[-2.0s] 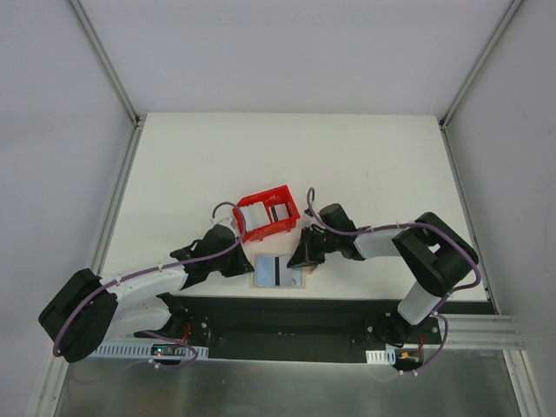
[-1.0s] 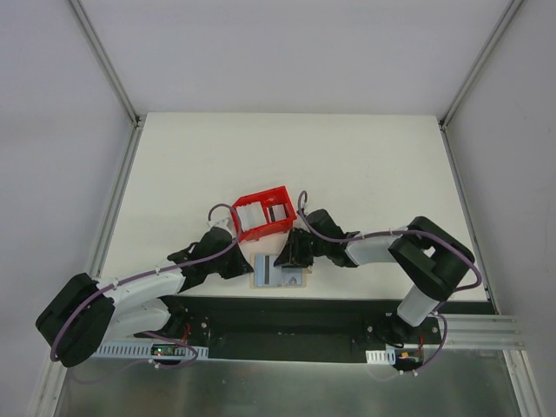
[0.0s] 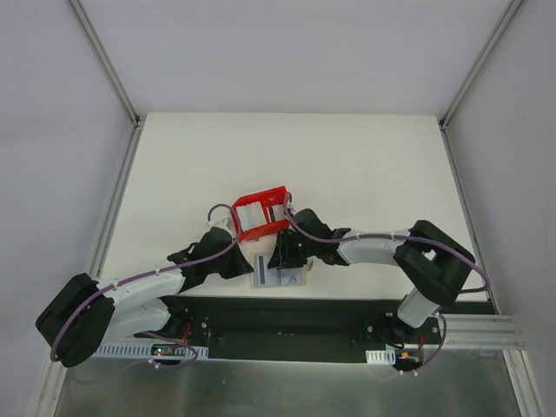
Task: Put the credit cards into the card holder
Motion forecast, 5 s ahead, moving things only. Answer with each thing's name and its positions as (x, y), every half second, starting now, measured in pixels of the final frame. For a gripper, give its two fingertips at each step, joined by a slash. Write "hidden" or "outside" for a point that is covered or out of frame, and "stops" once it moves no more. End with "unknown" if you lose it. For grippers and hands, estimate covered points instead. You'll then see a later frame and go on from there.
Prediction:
red plastic bin: (264, 214) (264, 214) (264, 214) (264, 214) (268, 212) (275, 210) (284, 208) stops
grey credit card with black stripe: (276, 213) (276, 213) (276, 213) (276, 213) (280, 211) (287, 208) (296, 207) stops
robot's right gripper: (269, 266)/(275, 266) (269, 265)/(279, 264) (283, 206)/(305, 203) (282, 204)/(304, 199) (289, 203)/(310, 197) (300, 197)/(321, 192) (310, 204)/(331, 200) (310, 183)/(336, 179) (303, 221)/(330, 217) (275, 259)/(296, 255) (259, 265)/(280, 258)

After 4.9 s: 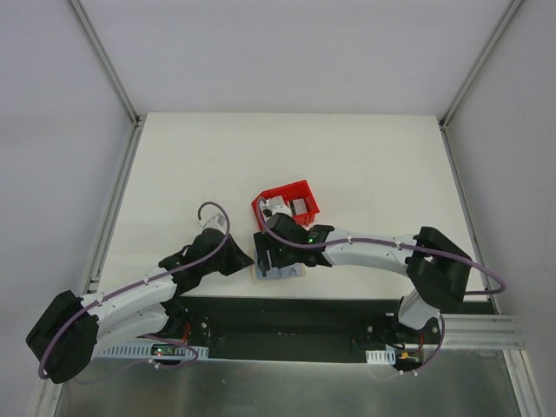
grey credit card with black stripe: (272, 262) (273, 262) (273, 262) (274, 262) (278, 261) (280, 259) (283, 256) stops
robot's right gripper: (260, 264)/(281, 258) (259, 268)/(280, 261) (260, 268)/(280, 261) (260, 267)/(280, 260) (265, 266)/(285, 258) (269, 263)/(290, 254) (272, 260)/(292, 252) (275, 257)/(295, 249) (276, 253)/(295, 244) (272, 261)/(291, 253) (272, 261)/(290, 253)

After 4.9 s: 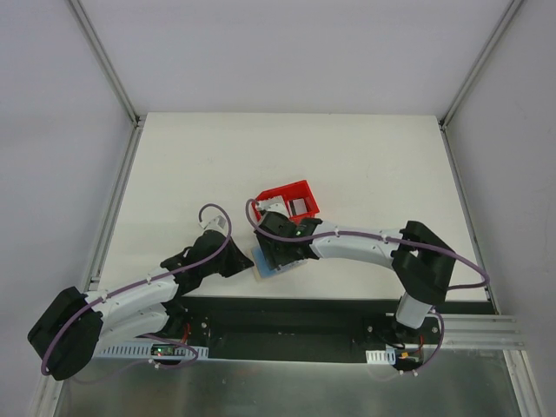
robot's right gripper: (273, 261)/(290, 254) (274, 255)/(292, 249) (279, 250)/(296, 245) (285, 249)/(302, 242) (283, 256)/(299, 248) (267, 261)/(284, 254) (279, 255)/(294, 252) (278, 260)/(288, 257) (261, 263)/(268, 261) (264, 249)/(272, 246) (282, 207)/(295, 206)

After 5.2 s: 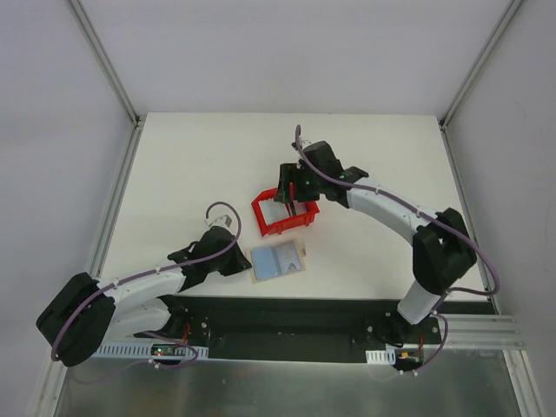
robot's right gripper: (276, 199)/(294, 197) (271, 206)/(294, 204) (267, 210)/(289, 209) (268, 211)/(285, 210) (269, 207)/(284, 206) (274, 206)/(282, 206) (279, 206)/(280, 206) (285, 206)/(286, 206) (285, 211)/(287, 210) (288, 203)/(288, 203) (299, 208)/(299, 208)

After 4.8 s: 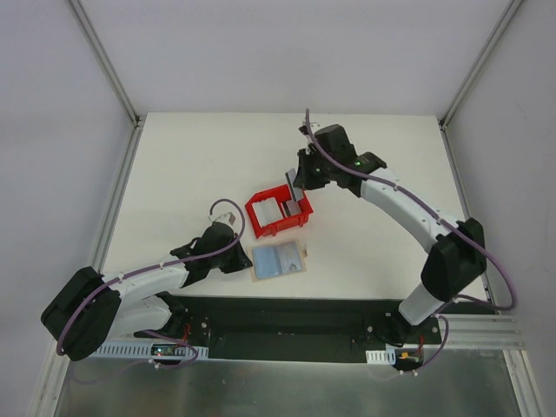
grey credit card with black stripe: (295, 185) (298, 259) (292, 261) (292, 263) (291, 264) (289, 264) (285, 265) (284, 265) (281, 266) (277, 266) (275, 267)
robot's right gripper: (295, 184)/(295, 184) (296, 254)/(296, 254) (287, 257)/(287, 257) (289, 260)/(289, 260) (287, 261)/(287, 261) (285, 263)/(285, 263) (284, 263)/(284, 263) (278, 262)/(283, 264) (278, 261)/(285, 262) (276, 265)/(280, 266) (273, 264)/(281, 264)

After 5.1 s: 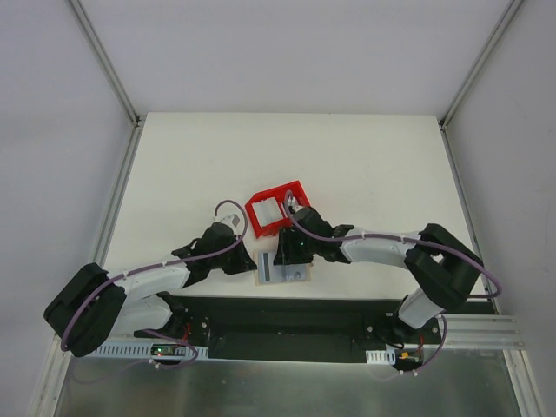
grey credit card with black stripe: (275, 267) (277, 264) (277, 262) (281, 262) (284, 262) (285, 260) (287, 258) stops
robot's right gripper: (275, 262)/(286, 261) (266, 262)/(283, 257) (266, 267)/(284, 260) (264, 268)/(283, 261) (272, 266)/(290, 258) (273, 262)/(291, 254) (278, 257)/(295, 249) (292, 252)/(306, 247) (306, 242)/(321, 239) (277, 210)/(298, 205) (268, 205)/(289, 201)

